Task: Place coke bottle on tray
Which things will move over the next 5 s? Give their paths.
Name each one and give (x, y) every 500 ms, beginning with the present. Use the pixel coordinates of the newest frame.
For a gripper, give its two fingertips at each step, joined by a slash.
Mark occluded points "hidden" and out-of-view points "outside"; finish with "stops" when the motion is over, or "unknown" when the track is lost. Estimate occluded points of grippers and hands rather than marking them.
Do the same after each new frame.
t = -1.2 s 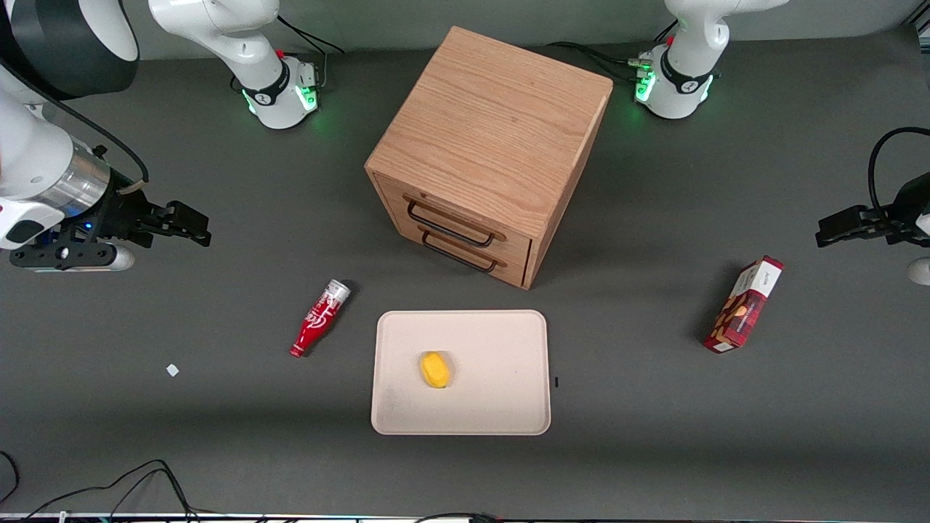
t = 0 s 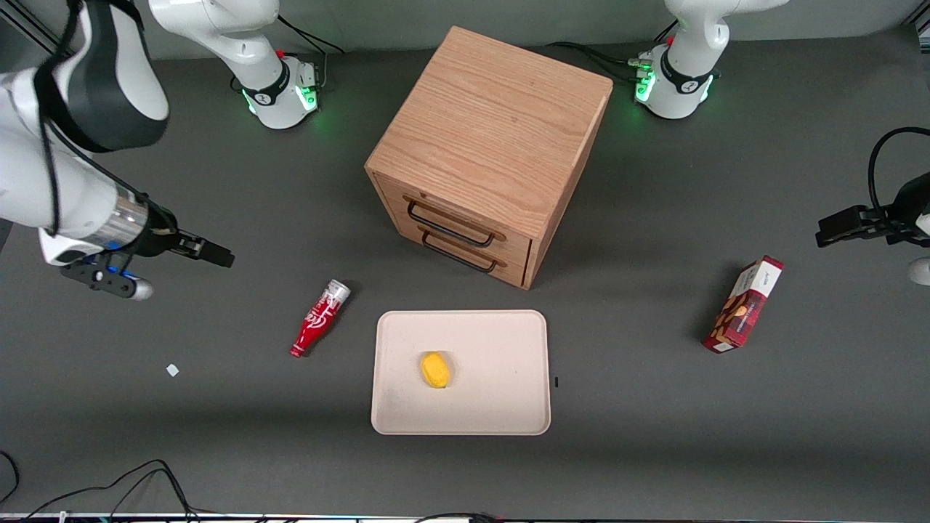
red coke bottle: (320, 317) (320, 317) (320, 317) (320, 317) (320, 317) (319, 317) (318, 317) (312, 322) (279, 325) (249, 325) (297, 347)
gripper: (189, 248)/(231, 262) (253, 273)/(286, 293) (291, 293)/(319, 314) (300, 299)/(328, 319) (310, 302)/(337, 322) (313, 303)/(341, 323) (320, 309)/(336, 319) (316, 314)/(332, 324) (282, 319)/(301, 332) (224, 296)/(246, 311) (264, 328)/(287, 341)

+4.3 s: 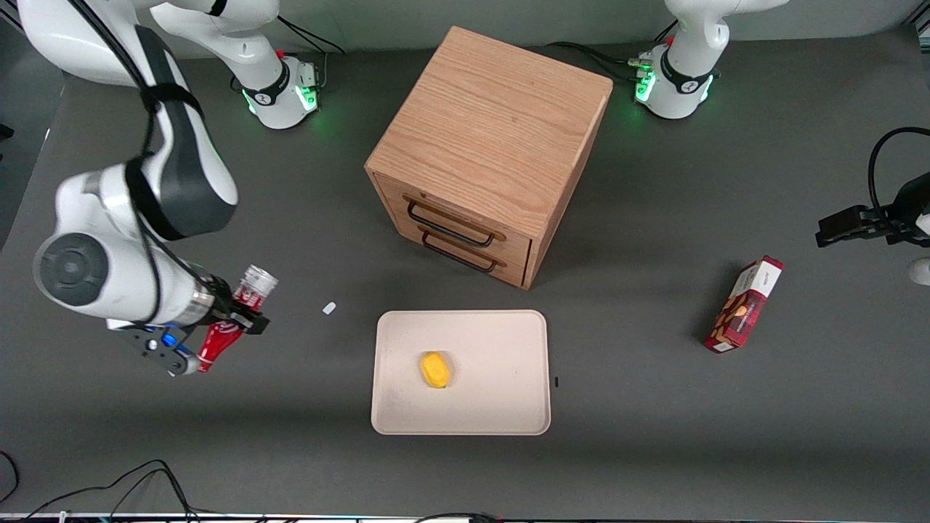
red coke bottle: (234, 318) (282, 340) (330, 362) (365, 376) (376, 376) (387, 376) (393, 376) (396, 376) (399, 376) stops
gripper: (238, 303)/(260, 317) (233, 308)/(256, 322) (333, 356)/(355, 365) (364, 363)/(386, 366) (376, 365)/(397, 367) (373, 367)/(404, 369) (368, 367)/(407, 370) (367, 368)/(406, 372) (329, 367)/(370, 374) (237, 344)/(280, 353) (174, 283)/(221, 288)

